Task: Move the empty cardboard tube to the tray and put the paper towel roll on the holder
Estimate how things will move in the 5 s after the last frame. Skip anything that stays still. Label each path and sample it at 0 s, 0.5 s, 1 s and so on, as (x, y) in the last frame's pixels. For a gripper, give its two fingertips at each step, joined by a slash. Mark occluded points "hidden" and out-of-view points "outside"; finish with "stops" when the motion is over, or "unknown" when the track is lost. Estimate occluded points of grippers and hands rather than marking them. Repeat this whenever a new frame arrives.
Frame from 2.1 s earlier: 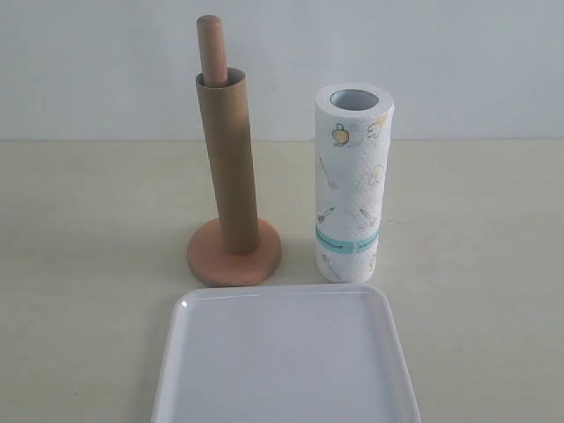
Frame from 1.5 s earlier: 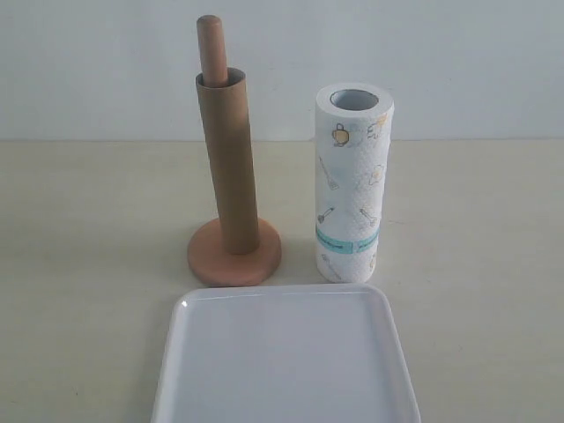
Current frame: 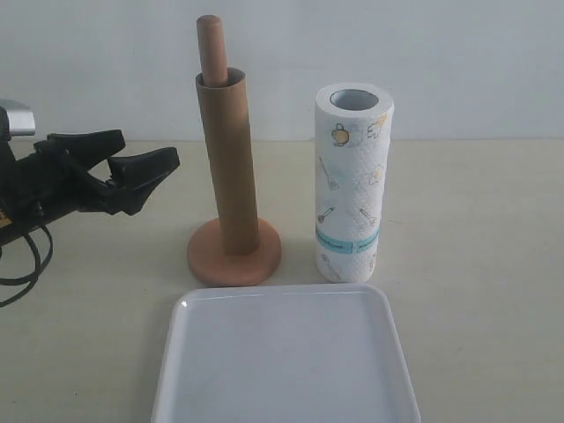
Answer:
brown cardboard tube: (230, 162) (230, 162) (224, 158) hidden hidden hidden hidden (47, 57) (27, 49) (16, 64) (3, 54)
robot's left gripper: (127, 137)/(178, 157) (188, 147)/(233, 181) (207, 145)/(253, 173) (219, 145)/(244, 161) (195, 20)/(225, 35) outside outside outside outside outside outside

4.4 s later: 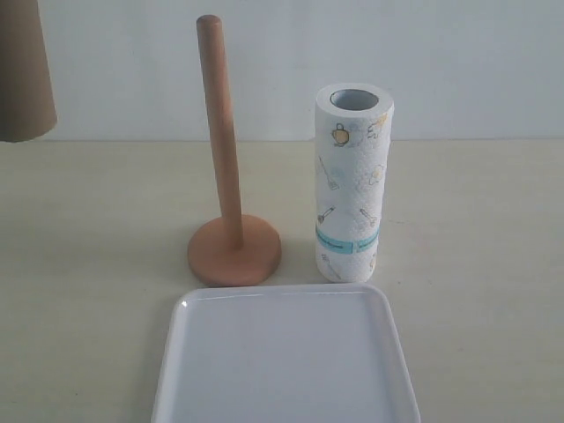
brown cardboard tube: (19, 60) (4, 81) hidden hidden (163, 196) (272, 274) (280, 310) (275, 318) (290, 330) (282, 329) (280, 329)
robot's left gripper: outside outside outside outside (122, 173)/(136, 241) (283, 263)/(287, 315) (290, 291)/(294, 342) (276, 296)/(278, 347) (290, 306)/(289, 359) (287, 295)/(285, 364) (279, 291)/(277, 361)

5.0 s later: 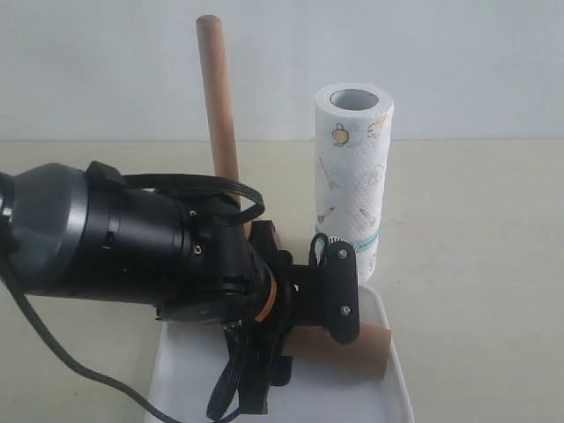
robot's left gripper: (279, 291)/(277, 361) (208, 265)/(217, 296) (240, 276)/(243, 280) (257, 266)/(260, 270) (196, 226)/(200, 229) (1, 226)/(4, 224) outside outside outside outside outside

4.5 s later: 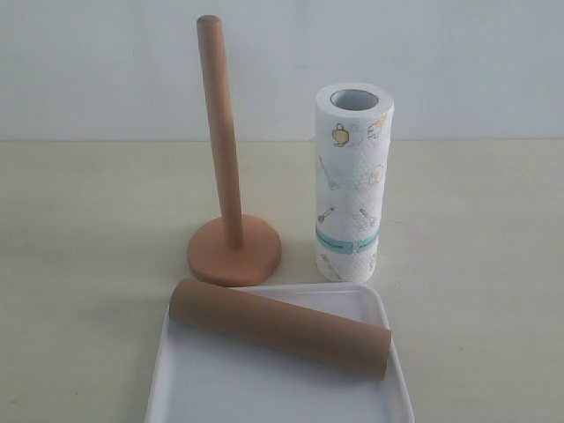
robot's right gripper: outside outside outside outside outside outside (469, 175)/(470, 175) (381, 210)/(444, 173) (342, 204)/(403, 170) (327, 202)/(383, 177) (321, 193)/(372, 170)

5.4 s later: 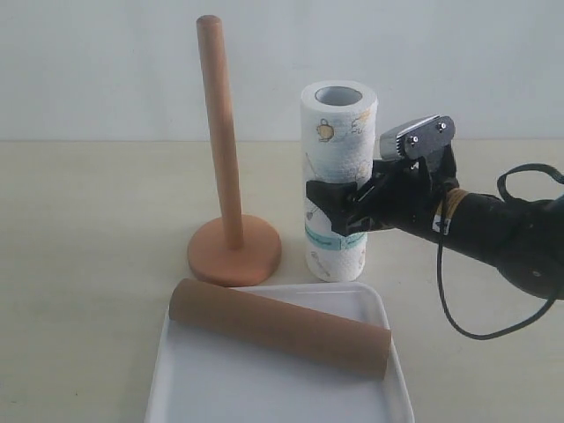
white printed paper towel roll: (337, 180) (371, 106) (387, 18) hidden (205, 19) (208, 55) (208, 84) (213, 114) (226, 138) (231, 155) (231, 155)
robot's right gripper: (310, 190)/(354, 170) (336, 111)/(391, 90) outside outside outside (165, 12)/(233, 6) (166, 64)/(229, 54) (174, 114)/(232, 101) (195, 139)/(250, 122) (192, 147)/(263, 126) (191, 45)/(278, 31)

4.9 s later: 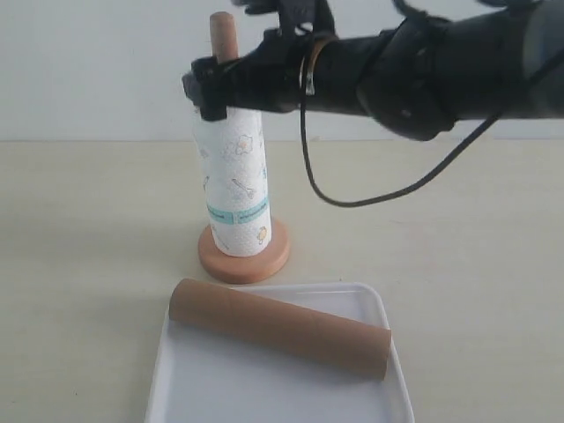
robot's right gripper: (188, 83)/(268, 66) outside (380, 9)/outside (490, 93)/(495, 90) (491, 94)/(493, 93) (463, 122)/(465, 122) (392, 303)/(393, 302) (437, 222)/(439, 222) outside outside outside

